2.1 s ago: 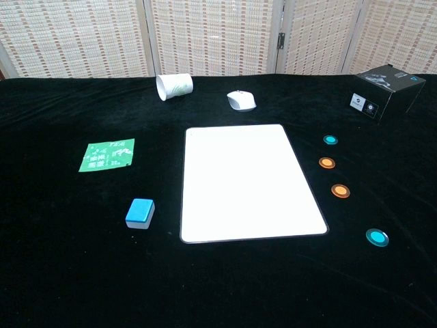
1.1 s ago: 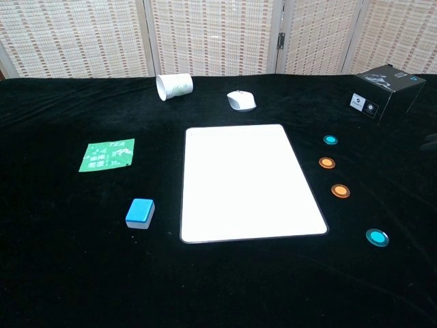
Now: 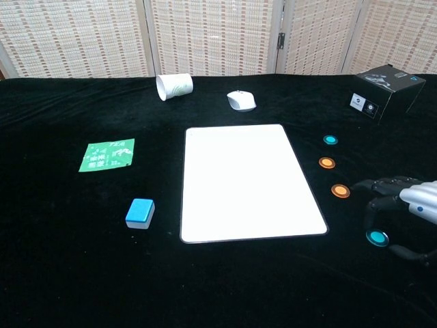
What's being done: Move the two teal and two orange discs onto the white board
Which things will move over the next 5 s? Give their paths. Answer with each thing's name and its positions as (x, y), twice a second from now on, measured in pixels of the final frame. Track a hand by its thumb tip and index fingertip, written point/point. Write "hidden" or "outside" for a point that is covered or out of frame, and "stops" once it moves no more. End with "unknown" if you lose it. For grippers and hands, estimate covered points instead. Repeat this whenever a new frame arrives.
teal disc: (378, 238) (376, 237) (366, 231) (298, 199) (240, 201) (236, 214) stops
right robot hand: (391, 247)/(367, 228) (388, 245)/(368, 227) (377, 239)/(358, 222) (308, 205)/(289, 191) (251, 203)/(231, 184) (269, 188)/(237, 146) (324, 140)/(306, 115) (331, 141)/(322, 125) (335, 143)/(326, 133) stops

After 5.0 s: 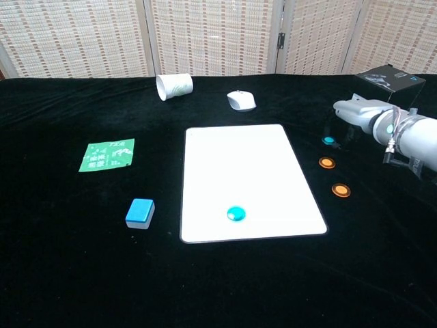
teal disc: (328, 141) (322, 140) (303, 150) (272, 194) (262, 205) (260, 213) stops
orange disc: (341, 191) (341, 191) (341, 191) (341, 191) hidden (341, 191) (341, 191) (341, 191) (341, 191) (341, 191) (329, 178)
orange disc: (327, 163) (327, 163) (327, 163) hidden hidden hidden (327, 163) (327, 163) (326, 162) (327, 159) (319, 156)
right robot hand: (333, 145)/(326, 135) (327, 144)/(318, 135) (309, 156)/(297, 147) (280, 200)/(264, 189) (271, 212)/(254, 200) (274, 202)/(249, 182) (338, 181)/(315, 162) (357, 191)/(337, 175) (353, 198)/(335, 183) (350, 198)/(334, 185) (337, 185)/(321, 172)

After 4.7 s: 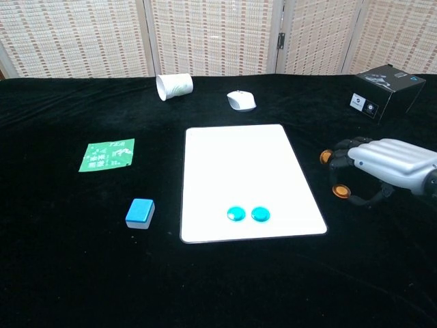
orange disc: (341, 191) (321, 169) (248, 169) (232, 164) (228, 167) stops
orange disc: (327, 157) (314, 156) hidden hidden (314, 156) (314, 156) (314, 156) (312, 153) (292, 151) (253, 158) (247, 162)
right robot hand: (349, 198)/(334, 185) (328, 177)/(312, 164) (255, 176)/(240, 165) (238, 170)/(225, 160) (269, 147)/(247, 118) (303, 156)/(287, 138) (322, 162)/(310, 150) (319, 159)/(307, 148) (298, 157)/(286, 146) (259, 164)/(247, 154) (253, 167)/(242, 158)

